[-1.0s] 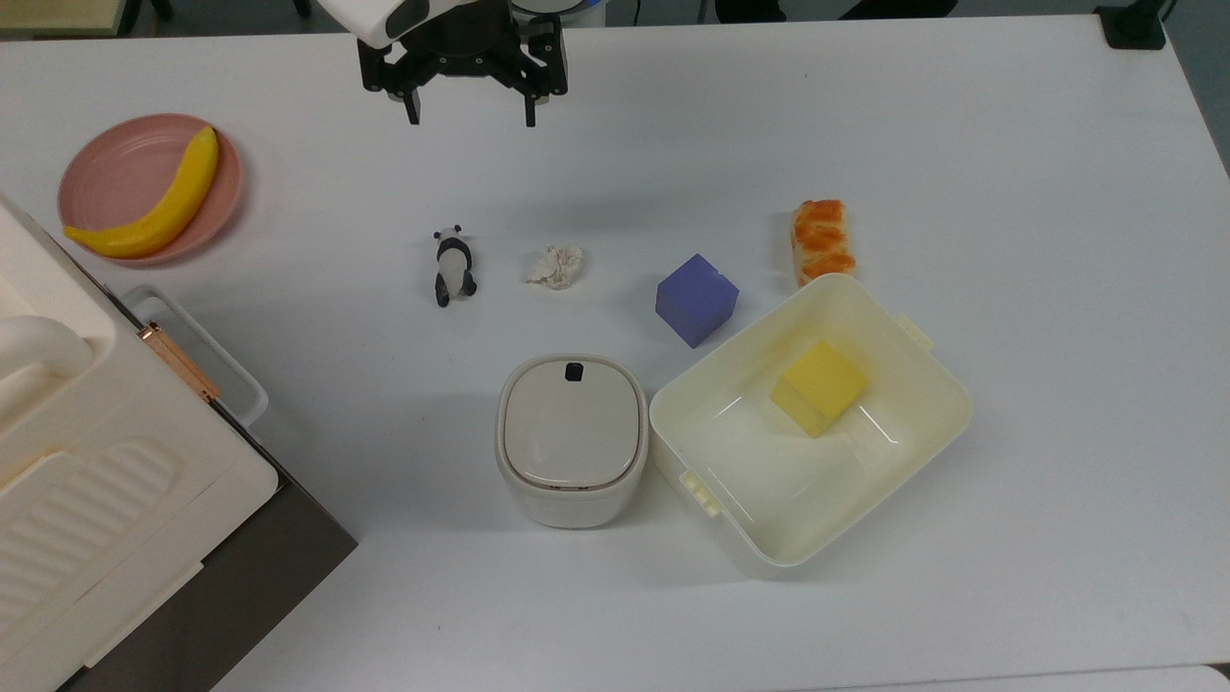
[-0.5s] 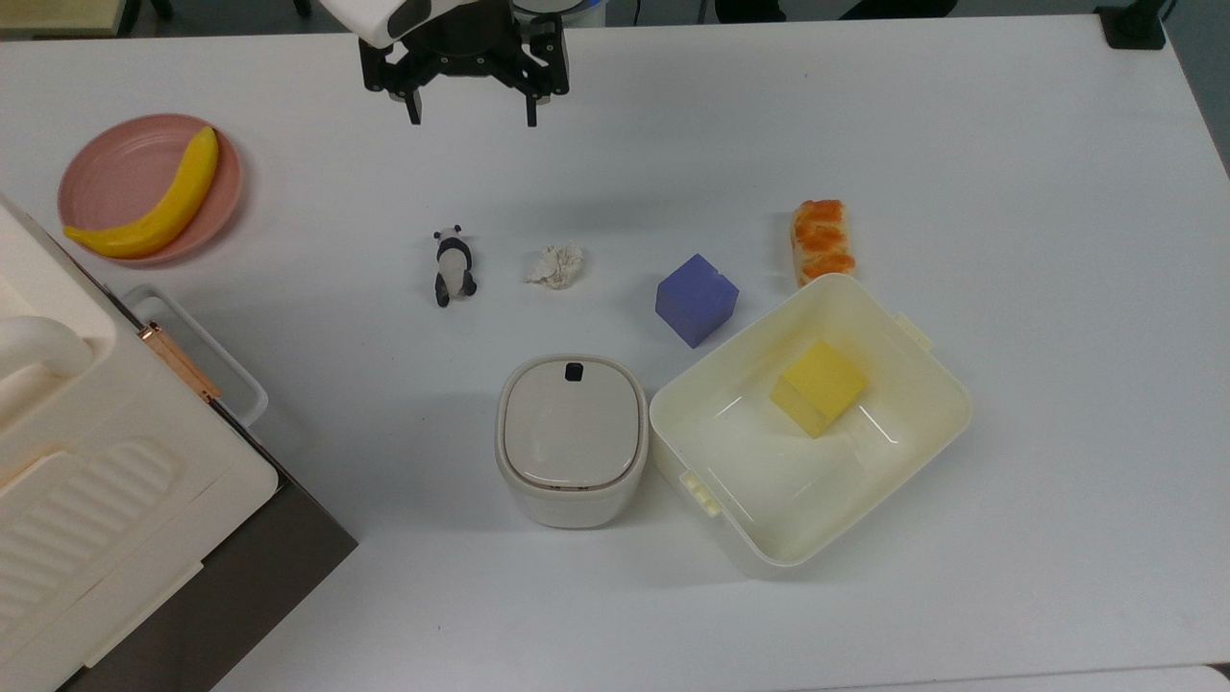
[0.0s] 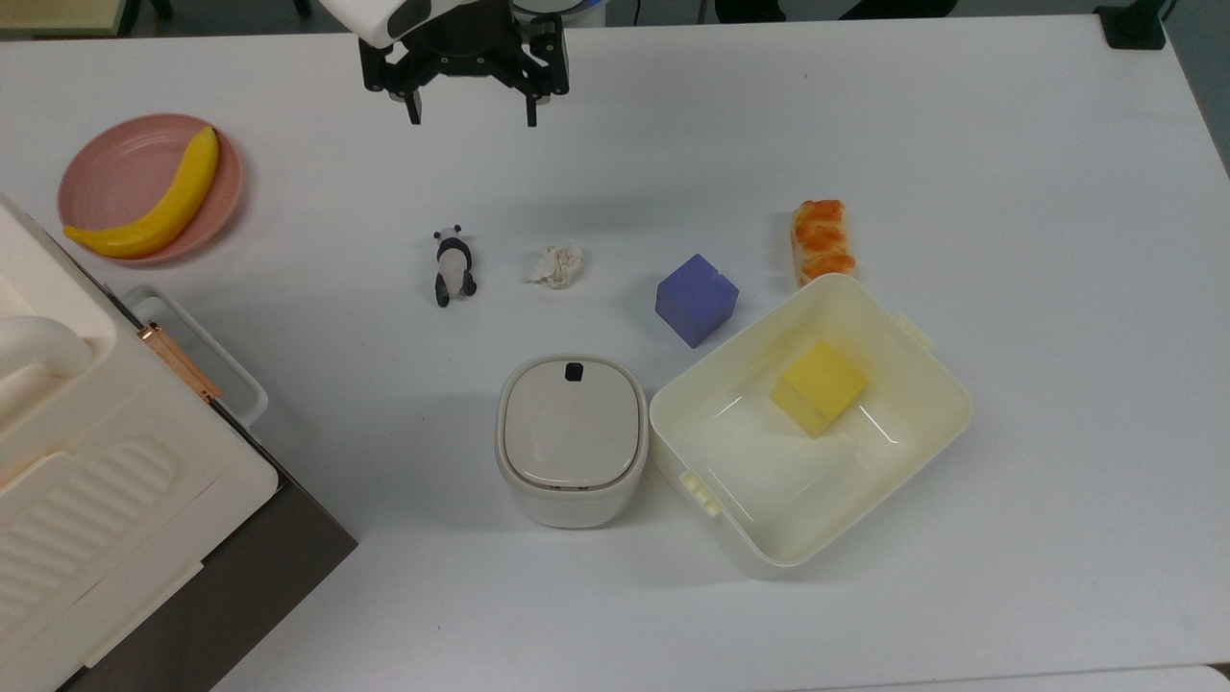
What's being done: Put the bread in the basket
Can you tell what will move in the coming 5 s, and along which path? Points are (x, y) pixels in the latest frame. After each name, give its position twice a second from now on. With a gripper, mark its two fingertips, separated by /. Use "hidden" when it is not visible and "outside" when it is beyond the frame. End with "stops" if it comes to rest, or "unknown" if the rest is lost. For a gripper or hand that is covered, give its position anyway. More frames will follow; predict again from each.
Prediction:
orange-topped bread roll: (823, 244) (823, 244) (823, 244) (823, 244) (823, 244) (823, 244) (823, 244) (827, 243) (843, 228) (819, 224) (763, 326)
gripper: (421, 116)/(527, 119) (435, 129)/(538, 130) (488, 168)/(586, 163) (500, 179)/(593, 160) (589, 177)/(677, 150) (720, 184)/(804, 165) (782, 234)/(858, 222) (795, 257)/(839, 251) (836, 210)/(861, 206) (791, 227)/(827, 225) (744, 298)/(796, 306)

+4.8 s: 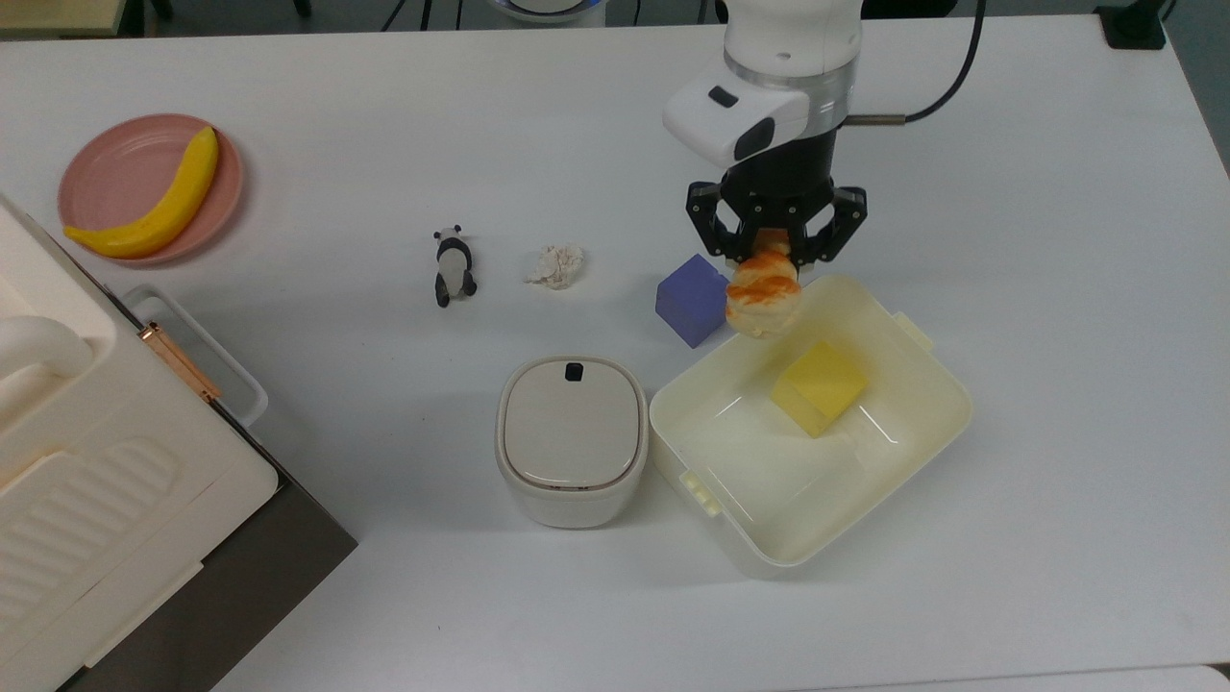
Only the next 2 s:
orange-topped bread roll: (765, 284) (760, 385) (821, 469) stops
gripper: (749, 284)/(790, 286) (720, 291)/(814, 315) (686, 254)/(784, 274) (565, 162)/(665, 158) (501, 160)/(603, 155)

